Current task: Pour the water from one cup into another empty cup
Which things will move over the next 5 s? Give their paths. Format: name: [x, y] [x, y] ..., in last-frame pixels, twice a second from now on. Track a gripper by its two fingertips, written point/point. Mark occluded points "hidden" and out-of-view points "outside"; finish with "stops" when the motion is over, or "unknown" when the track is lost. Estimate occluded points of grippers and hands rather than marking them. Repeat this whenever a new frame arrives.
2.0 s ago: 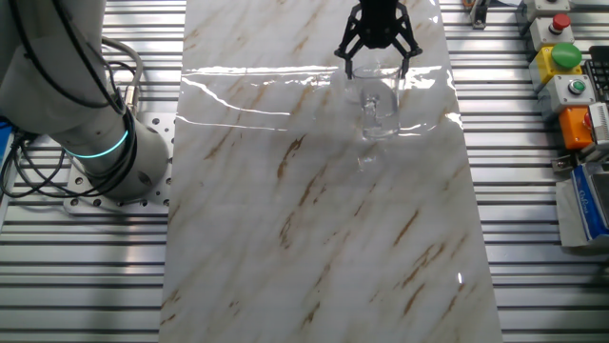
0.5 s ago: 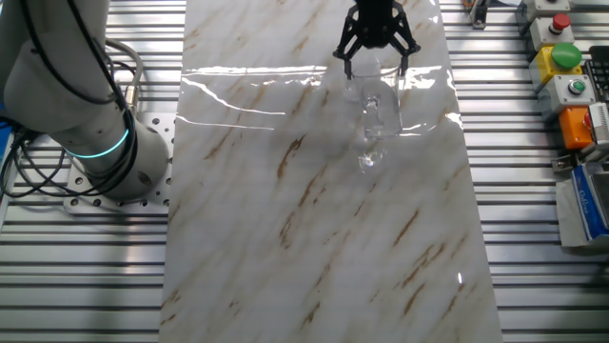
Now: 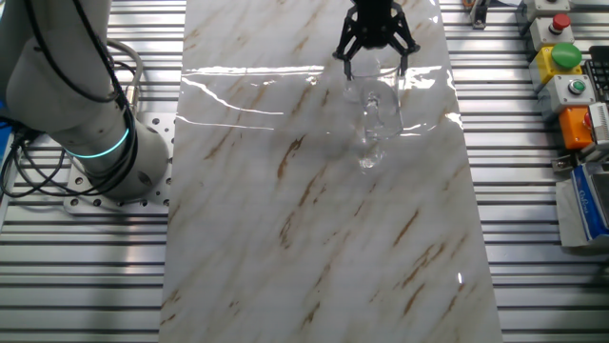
gripper: [353, 79]/[402, 75] [353, 80]/[402, 74] [354, 80]/[402, 73] [354, 80]/[402, 72] [354, 81]/[402, 71] [354, 81]/[402, 72] [353, 81]/[402, 72] [351, 83]/[400, 74] [349, 86]/[398, 78] [348, 87]/[397, 80] [346, 92]/[395, 85]

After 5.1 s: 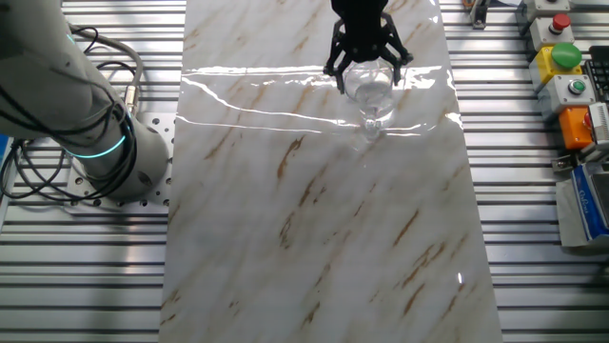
clear glass mug with handle: [370, 97] [367, 102] [368, 103] [371, 104] [377, 108] [383, 112] [385, 116] [385, 119] stops
gripper: [346, 92]/[395, 85] [344, 98]/[392, 91] [345, 99]/[394, 93] [347, 99]/[396, 94] [354, 103]/[402, 97] [364, 106]/[410, 100] [364, 111]/[410, 104] [364, 115]/[410, 108] stops

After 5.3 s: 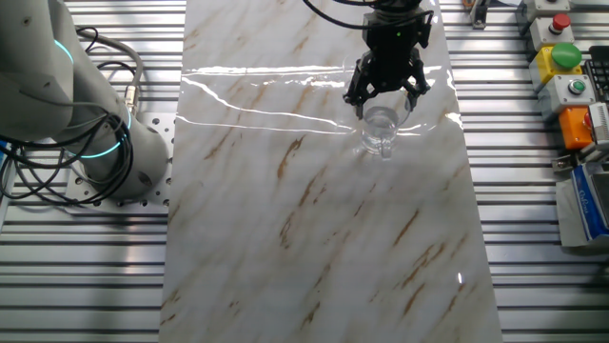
gripper: [363, 117]/[409, 110] [361, 116]/[411, 109] [363, 114]/[414, 107] [368, 113]/[419, 106] [383, 107]/[435, 100] [403, 92]/[443, 91] [424, 52]/[437, 55] [432, 42]/[432, 42] [435, 59]/[435, 59] [431, 99]/[431, 99] [431, 126]/[431, 126]

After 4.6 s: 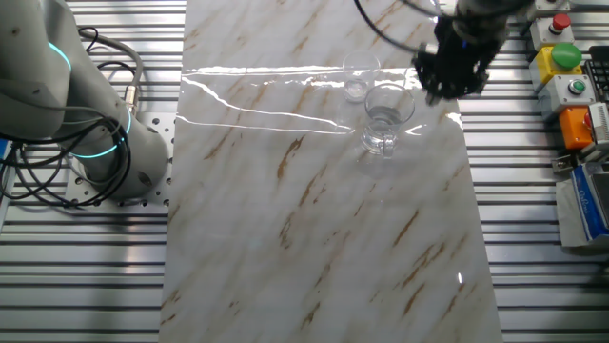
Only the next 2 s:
gripper: [430, 107]/[430, 107] [432, 128]/[432, 128] [430, 130]/[430, 130] [431, 129]/[431, 129] [433, 144]/[433, 144]

